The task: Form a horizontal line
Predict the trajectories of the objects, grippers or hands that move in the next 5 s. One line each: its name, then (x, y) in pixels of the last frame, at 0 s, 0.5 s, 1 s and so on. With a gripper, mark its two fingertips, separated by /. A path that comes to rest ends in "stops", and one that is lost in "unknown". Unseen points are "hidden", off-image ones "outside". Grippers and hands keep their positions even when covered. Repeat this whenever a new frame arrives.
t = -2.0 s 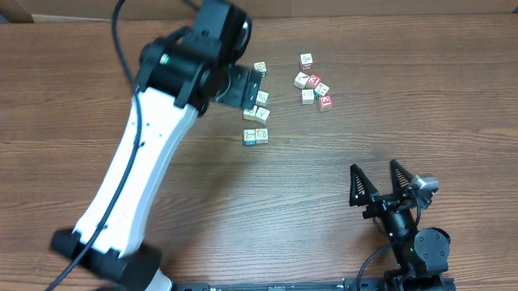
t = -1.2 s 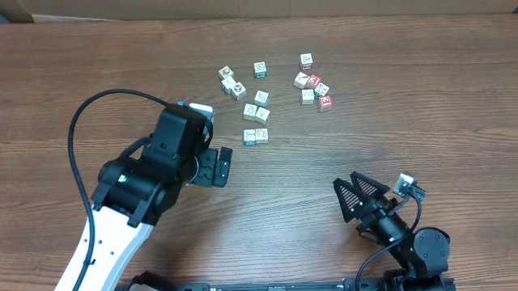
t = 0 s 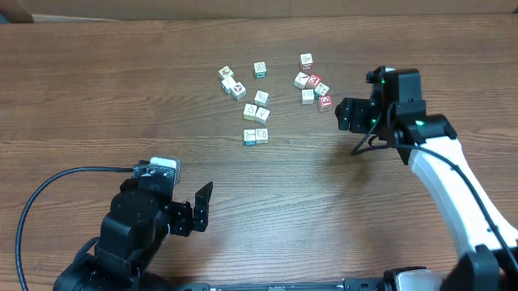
robot's right gripper: (339, 110)/(371, 111) (331, 104)/(360, 101) (321, 105)/(347, 99) (315, 111)/(339, 105) (316, 104)/(338, 99) (317, 104)/(335, 100) (319, 104)/(334, 100) (319, 103)/(333, 100) (316, 106)/(330, 103) (318, 103)/(329, 101) (319, 103)/(328, 102)

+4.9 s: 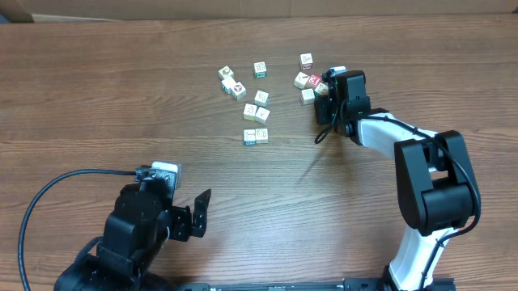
robot's right gripper: (319, 103)/(328, 102) (320, 104)/(328, 103) (328, 103)/(335, 103) (300, 123)/(308, 122) (291, 120)/(300, 120) (287, 133)/(295, 133) (281, 132)/(288, 132) (278, 131)/(286, 131) (277, 131)/(285, 131) stops

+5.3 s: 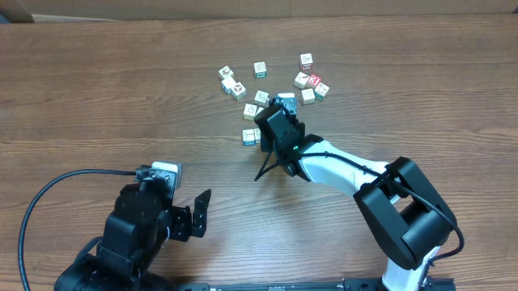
robot's right gripper: (272, 125)/(285, 124) (285, 113)/(299, 113) (305, 101)/(325, 103) (328, 84)/(361, 80) (316, 99)/(344, 86) (321, 97)/(345, 84) (319, 95)/(340, 82) (317, 98)/(335, 85) (318, 95)/(331, 87) (318, 95)/(327, 89) (318, 94)/(325, 91)

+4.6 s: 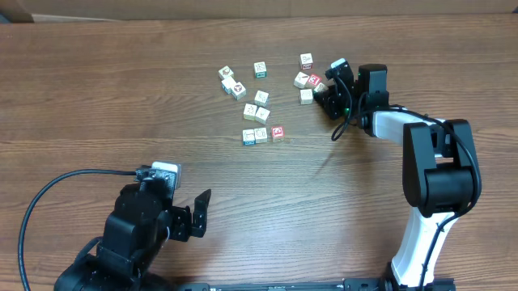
white block with green side: (321, 91) (321, 90) (325, 95) (330, 101) hidden hidden hidden hidden hidden hidden hidden
robot's right gripper: (319, 94)/(326, 90) (319, 94)/(326, 91) (328, 98)/(336, 95) (322, 115)/(331, 113) (296, 135)/(305, 133) (293, 132)/(303, 130) (291, 128)/(301, 127) (291, 130)/(300, 129) (290, 133)/(300, 132) (287, 135)/(296, 134) (286, 136)/(296, 135)

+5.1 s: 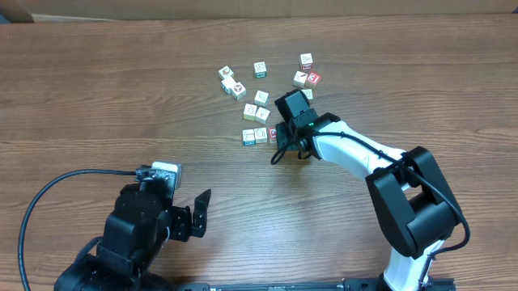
robot's left gripper: (160, 184)/(206, 193) (160, 184)/(206, 193) (160, 184)/(206, 193) (160, 184)/(206, 193) (160, 184)/(206, 193) (150, 205)/(197, 215) (150, 205)/(197, 215) (180, 160)/(225, 172) (209, 134)/(245, 134) (211, 135)/(211, 135) (211, 137)/(211, 137)
robot's right gripper: (286, 136)/(295, 135) (282, 137)/(296, 135) (282, 137)/(297, 135) (279, 120)/(295, 118) (301, 114)/(301, 114) (313, 116)/(313, 116) (314, 118)/(314, 118) (321, 114)/(321, 114) (324, 112)/(324, 112) (323, 112)/(323, 112) (314, 115)/(314, 115)

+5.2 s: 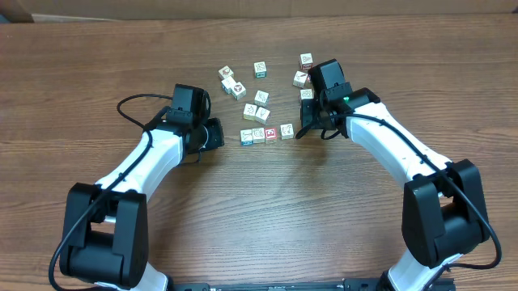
robot's left gripper: (216, 137)/(216, 137) (230, 139)/(230, 139) (235, 137)/(235, 137) (235, 137)/(235, 137) (239, 136)/(239, 136) stops
robot's right gripper: (313, 116)/(313, 116) (311, 118)/(311, 118) (309, 122)/(309, 122) (306, 127)/(306, 127) (303, 129)/(303, 129) (298, 132)/(298, 132) (296, 135)/(296, 135) stops

